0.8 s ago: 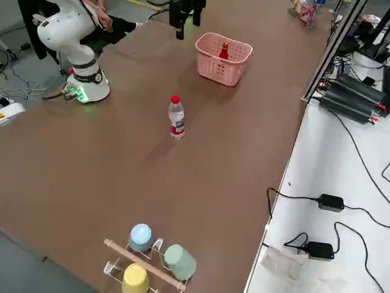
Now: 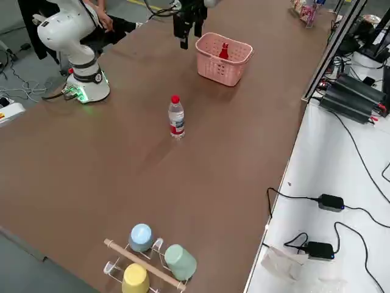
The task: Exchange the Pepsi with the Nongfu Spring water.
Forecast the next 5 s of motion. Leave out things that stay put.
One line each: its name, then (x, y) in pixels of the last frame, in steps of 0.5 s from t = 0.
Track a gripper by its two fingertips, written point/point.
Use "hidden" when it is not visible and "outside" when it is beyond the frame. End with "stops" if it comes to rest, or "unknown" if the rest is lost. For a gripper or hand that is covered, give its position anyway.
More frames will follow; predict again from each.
clear water bottle with red cap: (176, 117) (176, 117) (176, 117) (176, 117) (176, 117) (176, 117) (177, 117) (177, 117) (178, 116) (181, 113) (186, 103)
red cola bottle: (223, 60) (223, 60) (223, 60) (223, 60) (223, 60) (223, 60) (223, 60) (223, 60) (224, 57) (225, 51) (231, 39)
left gripper: (184, 49)/(198, 37) (179, 81)/(193, 68) (174, 101)/(188, 89) (169, 106)/(181, 94) (169, 106)/(181, 94) (170, 106)/(181, 95) (173, 105)/(180, 98) (173, 105)/(179, 99) (174, 104)/(180, 97) (178, 100)/(183, 94) (183, 90)/(188, 84)
right gripper: outside outside (226, 18)/(232, 11) (219, 38)/(225, 31) (221, 44)/(226, 37) (222, 48)/(227, 42) (222, 49)/(226, 43) (223, 49)/(226, 43) (224, 46)/(227, 41) (225, 39)/(228, 34) (225, 35)/(229, 30)

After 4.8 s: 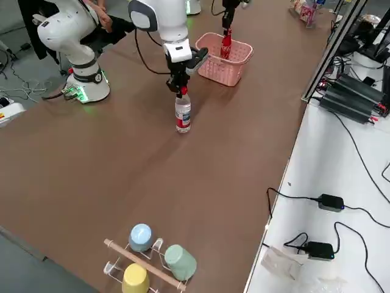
clear water bottle with red cap: (183, 110) (190, 92) (197, 74) (203, 56) (210, 39) (215, 27) (216, 37) (217, 47) (217, 53) stops
red cola bottle: (225, 47) (239, 26) (252, 5) (254, 11) (256, 16) (258, 21) stops
left gripper: (180, 98)/(185, 92) (188, 78)/(193, 72) (196, 57)/(200, 52) (203, 40)/(207, 34) (210, 22)/(214, 17) (215, 10)/(219, 5) (216, 22)/(220, 17) (218, 33)/(221, 28) (221, 44)/(224, 38) (226, 52)/(231, 44) (232, 60)/(238, 50)
right gripper: (225, 35)/(229, 30) outside outside outside outside (260, 9)/(262, 5) outside outside outside outside outside

